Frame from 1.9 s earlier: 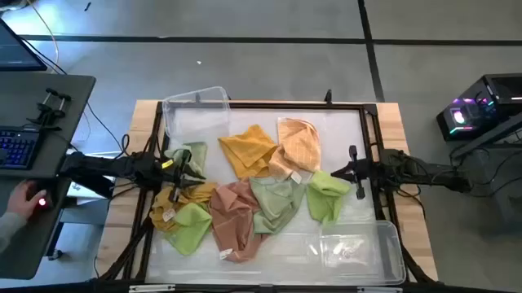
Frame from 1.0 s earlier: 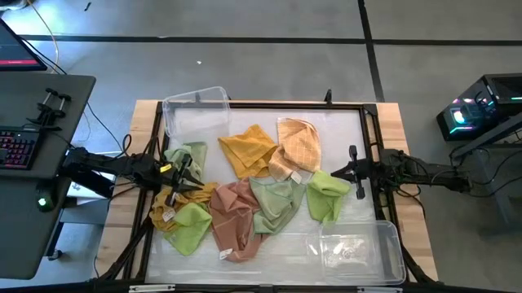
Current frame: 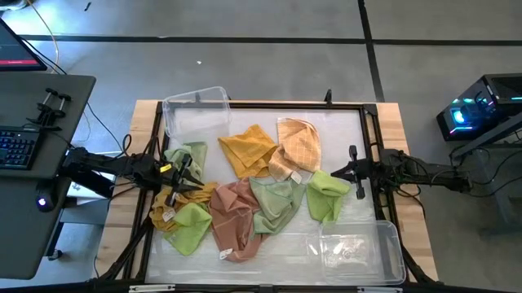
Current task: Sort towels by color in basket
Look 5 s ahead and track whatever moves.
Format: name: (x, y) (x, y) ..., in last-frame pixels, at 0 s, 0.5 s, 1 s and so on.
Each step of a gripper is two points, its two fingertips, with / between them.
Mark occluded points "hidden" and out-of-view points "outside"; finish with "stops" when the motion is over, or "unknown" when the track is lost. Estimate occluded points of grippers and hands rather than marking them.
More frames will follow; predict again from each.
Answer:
lime green towel: (326, 195) (326, 195) (326, 195) (326, 195) (326, 195) (326, 196) (319, 195) (340, 219) (360, 250) (352, 258) (352, 258)
robot's right gripper: (331, 175)/(331, 175) (331, 175)/(331, 175) (338, 166)/(338, 166) (375, 136)/(375, 136) (331, 171)/(333, 166) (323, 194)/(324, 183) (324, 187)/(324, 187) (377, 233)/(377, 233) (365, 259)/(367, 254) (332, 232)/(336, 223) (280, 203)/(281, 190)

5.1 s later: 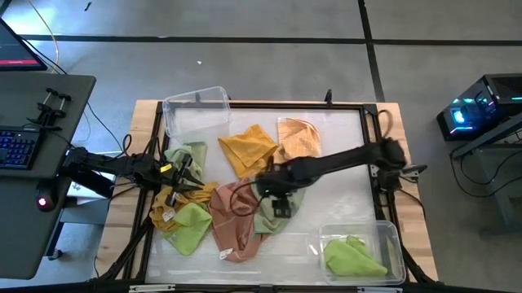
sage green towel: (277, 203) (283, 204) (321, 222) (353, 238) (358, 250) (354, 257) stops
robot's right gripper: (274, 203)/(274, 191) (277, 202)/(277, 200) (325, 207)/(325, 206) (373, 242)/(373, 242) (362, 251)/(362, 250) (354, 264)/(361, 257) (348, 259)/(352, 256) (314, 241)/(316, 239) (266, 195)/(270, 186) (255, 172)/(262, 166) (253, 179)/(258, 170)

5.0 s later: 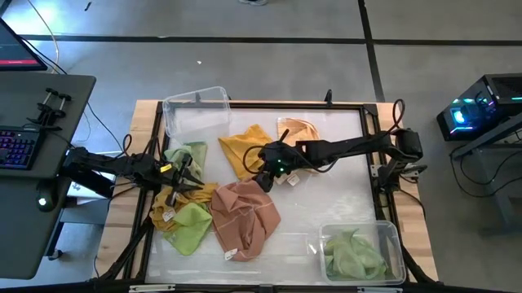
lime green towel: (188, 228) (188, 228) (188, 228) (188, 228) (188, 228) (188, 228) (198, 215) (224, 178) (225, 157) (231, 164) (267, 196)
robot's left gripper: (204, 185)/(203, 188) (203, 173)/(202, 175) (196, 157)/(196, 160) (200, 197)/(198, 199) (200, 207)/(200, 208) (203, 210)/(201, 219) (206, 199)/(206, 200) (215, 163)/(215, 163) (229, 162)/(229, 162) (228, 155)/(228, 164) (218, 149)/(219, 162)
robot's right gripper: (253, 179)/(258, 170) (248, 175)/(255, 169) (236, 152)/(243, 149) (234, 172)/(240, 166) (243, 196)/(249, 187) (248, 206)/(252, 196) (250, 198)/(254, 189) (249, 189)/(251, 172) (229, 160)/(237, 142) (229, 162)/(230, 161) (321, 230)/(321, 230)

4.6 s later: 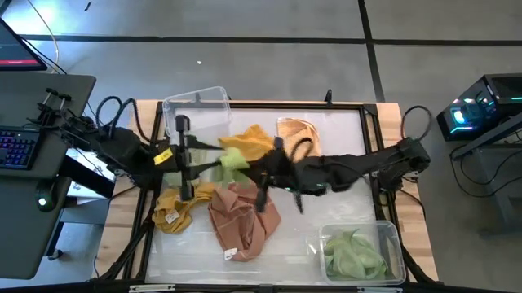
lime green towel: (232, 167) (276, 203) (320, 239) (347, 260) (348, 256) (350, 251) stops
sage green towel: (186, 162) (186, 162) (186, 162) (186, 162) (186, 162) (186, 162) (199, 164) (213, 166) (226, 168) (255, 178) (284, 188)
robot's left gripper: (223, 148)/(224, 160) (219, 151)/(220, 163) (223, 154)/(224, 167) (223, 154)/(224, 167) (222, 150)/(224, 162) (188, 149)/(194, 155) (180, 166)/(188, 171) (190, 177)/(191, 177) (222, 164)/(222, 164) (238, 152)/(238, 152) (243, 132)/(244, 144)
robot's right gripper: (238, 165)/(239, 164) (341, 238)/(341, 238) (353, 262)/(355, 257) (348, 267)/(352, 259) (348, 252)/(349, 251) (349, 254)/(352, 248) (309, 209)/(311, 201) (301, 205)/(303, 196) (264, 181)/(268, 170) (239, 168)/(244, 151) (265, 142)/(265, 140)

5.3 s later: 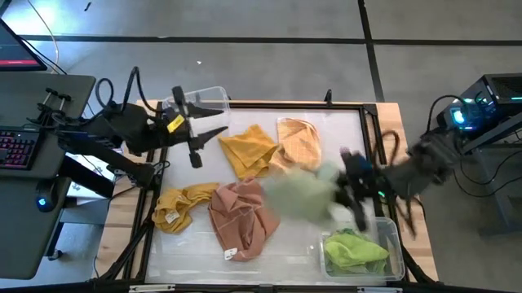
sage green towel: (302, 195) (347, 232) (353, 243) (352, 247) (353, 247) stops
dusty pink towel: (244, 218) (244, 218) (244, 218) (244, 218) (244, 218) (244, 218) (244, 218) (244, 219) (244, 220) (244, 217) (245, 208)
robot's left gripper: (224, 112)/(228, 125) (229, 121)/(232, 134) (240, 130)/(243, 142) (238, 142)/(241, 154) (241, 148)/(244, 160) (242, 150)/(244, 161) (242, 153)/(244, 165) (235, 165)/(235, 177) (243, 199)/(241, 209) (254, 212)/(251, 222) (245, 193)/(245, 194)
robot's right gripper: (312, 194)/(312, 194) (364, 236)/(364, 235) (362, 264)/(364, 261) (373, 274)/(381, 270) (355, 247)/(358, 246) (356, 250)/(365, 247) (353, 253)/(358, 252) (352, 260)/(360, 257) (304, 178)/(310, 173) (286, 183)/(292, 177) (292, 188)/(297, 181)

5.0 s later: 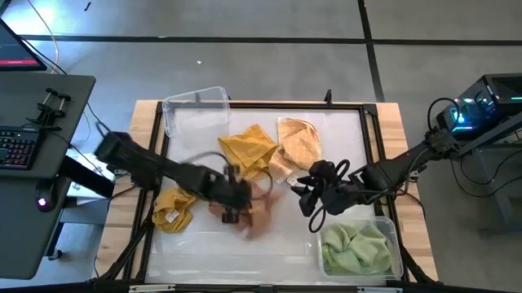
dusty pink towel: (245, 208) (221, 97) (213, 98) (203, 105) (201, 111) stops
robot's left gripper: (245, 193)/(245, 194) (198, 87)/(198, 88) (196, 79)/(196, 80) (189, 103)/(191, 105) (187, 90)/(195, 92) (207, 114)/(209, 115) (204, 113)/(206, 113) (198, 114)/(198, 114) (217, 100)/(217, 100) (239, 109)/(239, 109) (265, 105)/(266, 109)
robot's right gripper: (292, 188)/(297, 181) (292, 168)/(298, 161) (290, 131)/(298, 125) (287, 117)/(294, 111) (288, 112)/(294, 106) (290, 119)/(295, 112) (291, 123)/(296, 116) (291, 127)/(296, 120) (296, 146)/(300, 140) (297, 148)/(297, 148) (303, 152)/(303, 152)

